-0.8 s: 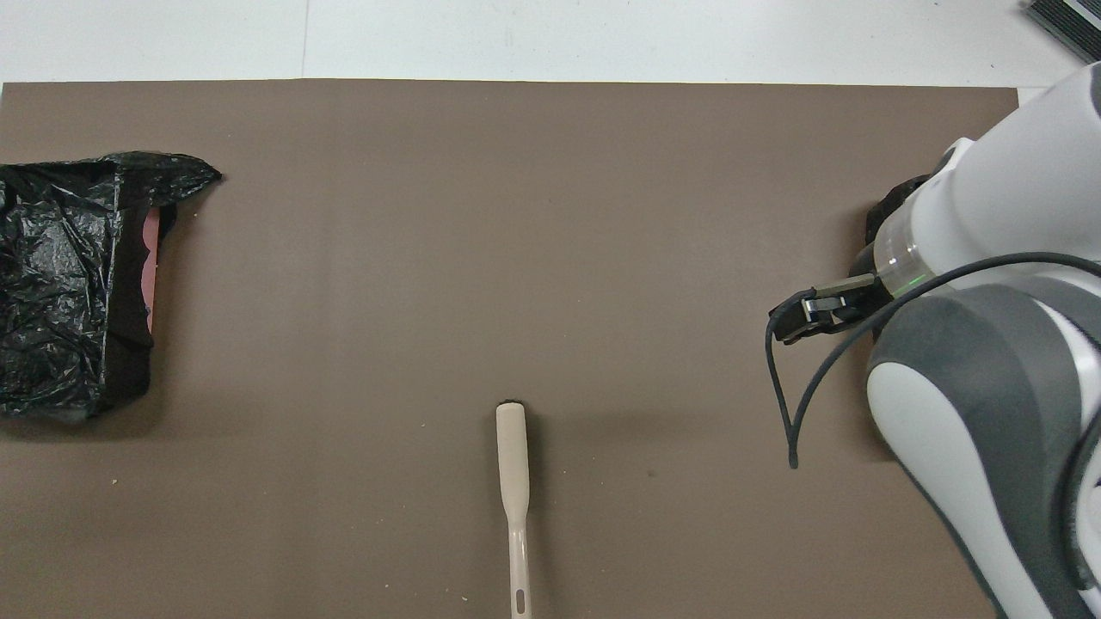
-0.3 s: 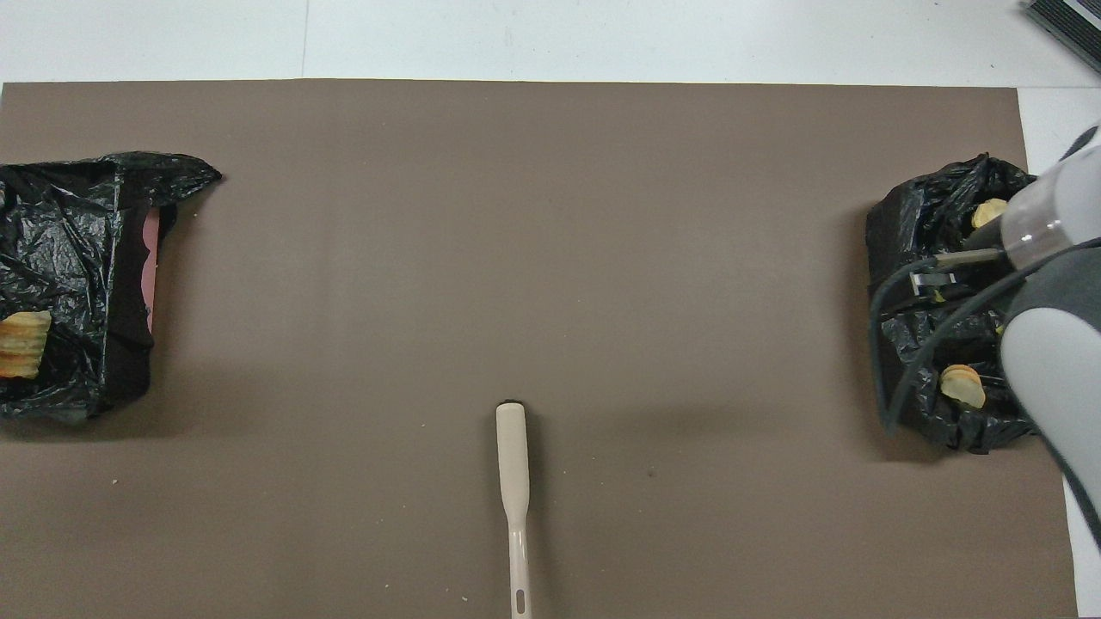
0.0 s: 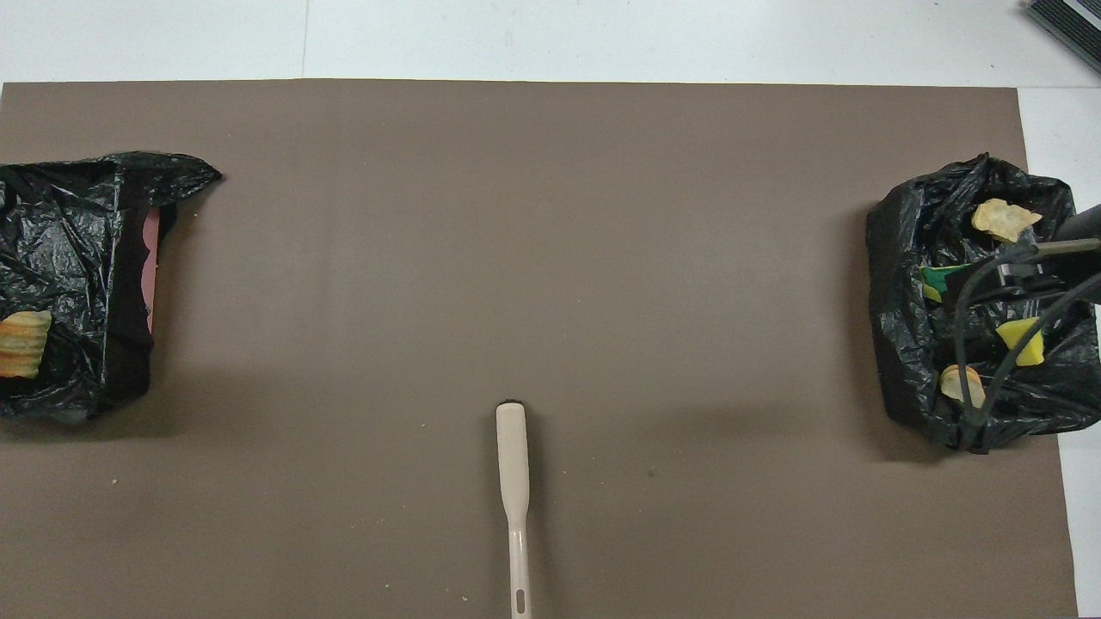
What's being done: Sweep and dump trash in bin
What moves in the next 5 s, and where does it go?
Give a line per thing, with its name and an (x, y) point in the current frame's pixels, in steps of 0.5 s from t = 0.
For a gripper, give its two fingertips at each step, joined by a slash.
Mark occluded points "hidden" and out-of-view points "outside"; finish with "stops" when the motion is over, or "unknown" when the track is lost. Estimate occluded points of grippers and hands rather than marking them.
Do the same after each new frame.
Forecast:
beige dustpan: hidden hidden hidden hidden hidden (84, 279) (226, 245) (362, 199) (453, 185) (481, 189) (493, 195)
robot's left gripper: outside outside outside outside outside outside (135, 332)/(115, 312) (315, 301)/(292, 291) (446, 282)/(424, 279) (476, 285)/(455, 284) (491, 291)/(470, 290)
robot's right gripper: (1045, 296)/(953, 301) (1087, 308)/(986, 307) stops

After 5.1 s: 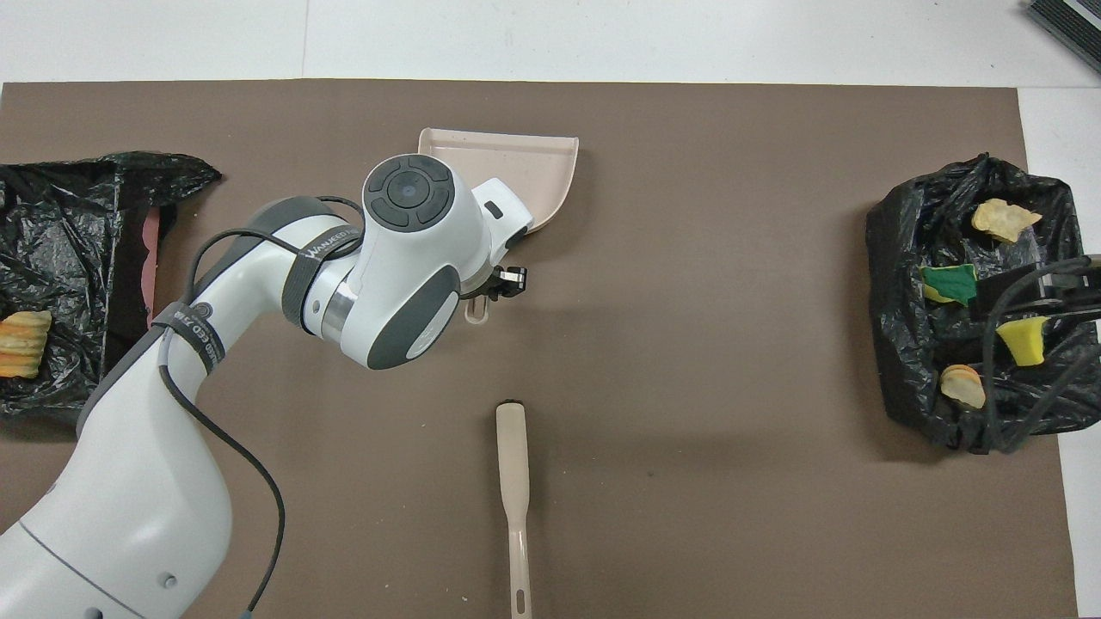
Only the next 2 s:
robot's left gripper: (492, 291)/(470, 289) (479, 282)/(412, 279) (309, 273)/(228, 260) (179, 296)/(90, 281) (75, 317)/outside

